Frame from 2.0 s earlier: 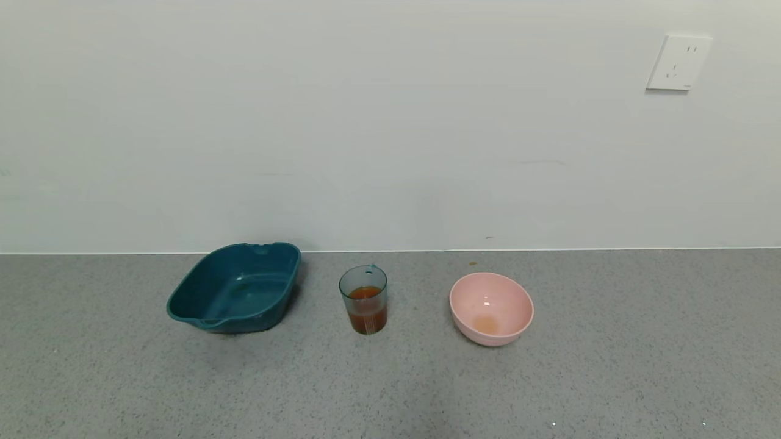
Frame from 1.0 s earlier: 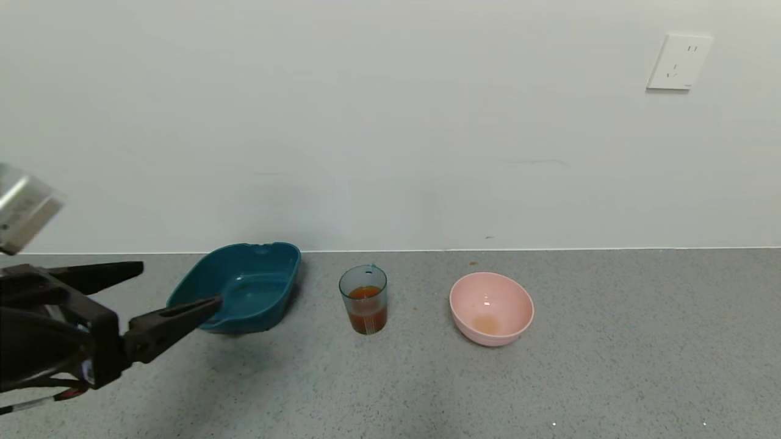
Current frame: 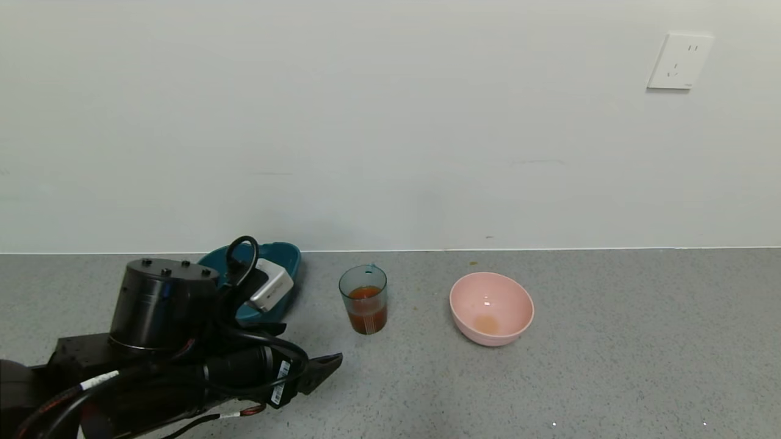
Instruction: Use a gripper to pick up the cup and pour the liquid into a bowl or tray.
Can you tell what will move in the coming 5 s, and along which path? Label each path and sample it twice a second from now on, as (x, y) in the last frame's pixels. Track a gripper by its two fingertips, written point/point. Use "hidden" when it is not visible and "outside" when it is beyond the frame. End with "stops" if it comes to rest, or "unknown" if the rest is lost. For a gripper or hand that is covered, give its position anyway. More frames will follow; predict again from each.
robot's left gripper: (277, 324)/(333, 352) (305, 328)/(356, 351) (322, 319)/(372, 337) (327, 316)/(376, 328) (333, 316)/(380, 328) (336, 312)/(383, 321) (341, 305)/(388, 312) stops

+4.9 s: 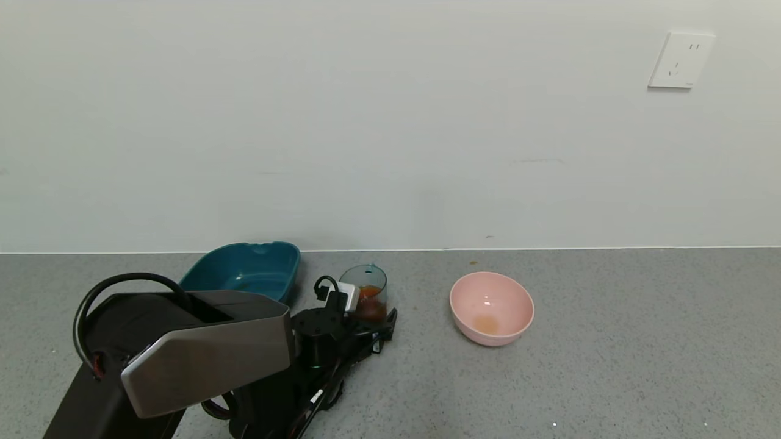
translucent blue cup: (365, 299) (365, 299) (365, 299) (365, 299) (365, 295) (353, 269) (312, 221) (252, 203) (203, 199) (174, 210) (162, 224)
robot's left gripper: (346, 303)/(391, 310) (346, 301)/(391, 307) (351, 301)/(385, 306) (351, 301)/(384, 306) (350, 298)/(384, 303) (341, 276)/(376, 279) (295, 226)/(334, 227) (235, 205)/(277, 203) (187, 208)/(231, 207) (160, 221)/(204, 220) (143, 232)/(187, 234)

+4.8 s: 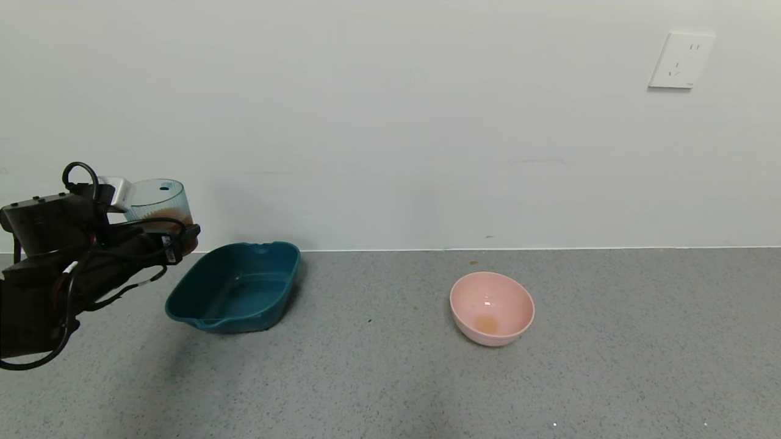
translucent blue cup: (162, 218) (161, 232) (164, 236) (166, 239) (165, 243) (166, 246) (171, 247) (177, 248) stops
robot's left gripper: (147, 228)/(191, 228) (144, 238)/(188, 241) (149, 239)/(193, 246) (148, 243)/(191, 251) (143, 247)/(186, 257) (141, 248)/(184, 262) (145, 247)/(186, 264) (150, 246)/(189, 265) (152, 244)/(188, 266) (149, 239)/(183, 265) (149, 237)/(181, 265)

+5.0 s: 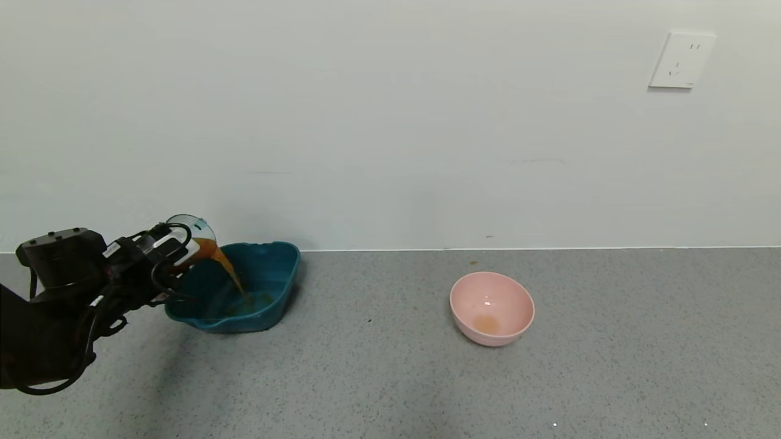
translucent blue cup: (178, 246) (177, 248) (177, 249) (181, 247) (183, 245) (182, 245) (183, 244) (186, 242) (190, 240) stops
robot's left gripper: (149, 237)/(181, 265) (150, 238)/(179, 267) (149, 234)/(175, 265) (154, 228)/(176, 260) (158, 226)/(177, 260) (158, 225)/(175, 260) (158, 223)/(173, 258) (168, 220)/(180, 256) stops

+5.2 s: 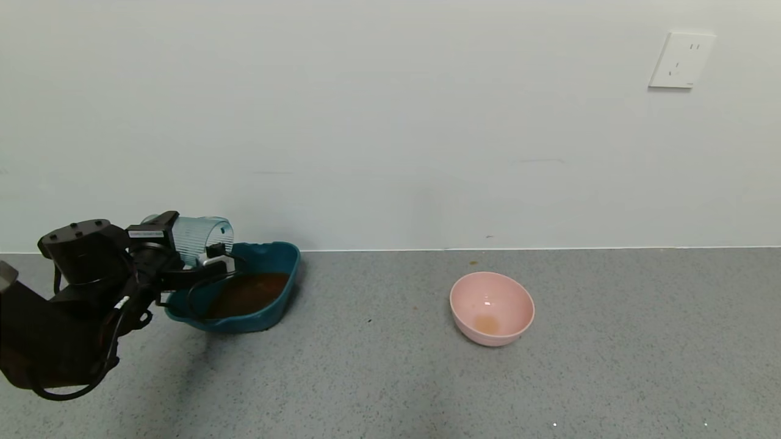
translucent blue cup: (193, 241) (189, 239) (183, 241) (188, 240) (221, 237) (254, 233) (286, 240) (316, 240) (343, 252) (369, 266) (390, 278)
robot's left gripper: (173, 217)/(180, 253) (167, 216)/(181, 251) (152, 225)/(179, 258) (152, 230)/(185, 264) (189, 229)/(228, 261) (226, 230)/(268, 256) (269, 244)/(310, 263) (304, 251)/(344, 263) (339, 257)/(375, 266) (364, 272)/(397, 281) (374, 280)/(405, 288)

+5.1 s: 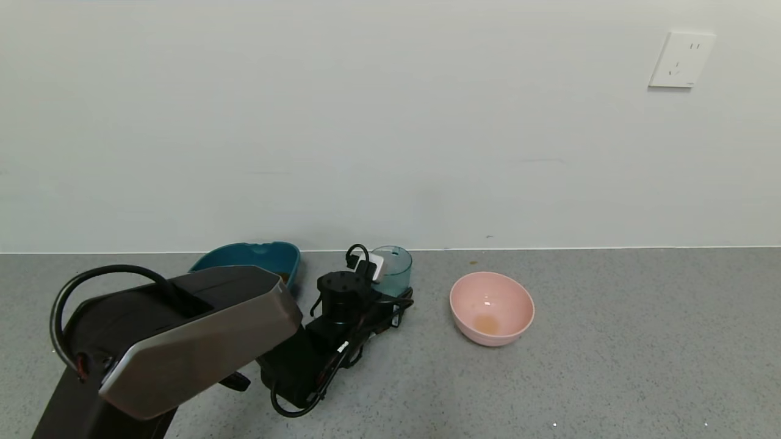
robot's left gripper: (374, 280)/(405, 288) (379, 283)/(409, 290) (381, 284)/(411, 290) (381, 285)/(411, 292) (378, 285)/(413, 292) (374, 285)/(414, 294) (364, 276)/(409, 286) (337, 255)/(390, 266) (267, 260)/(333, 277) (87, 336)/(167, 375) outside

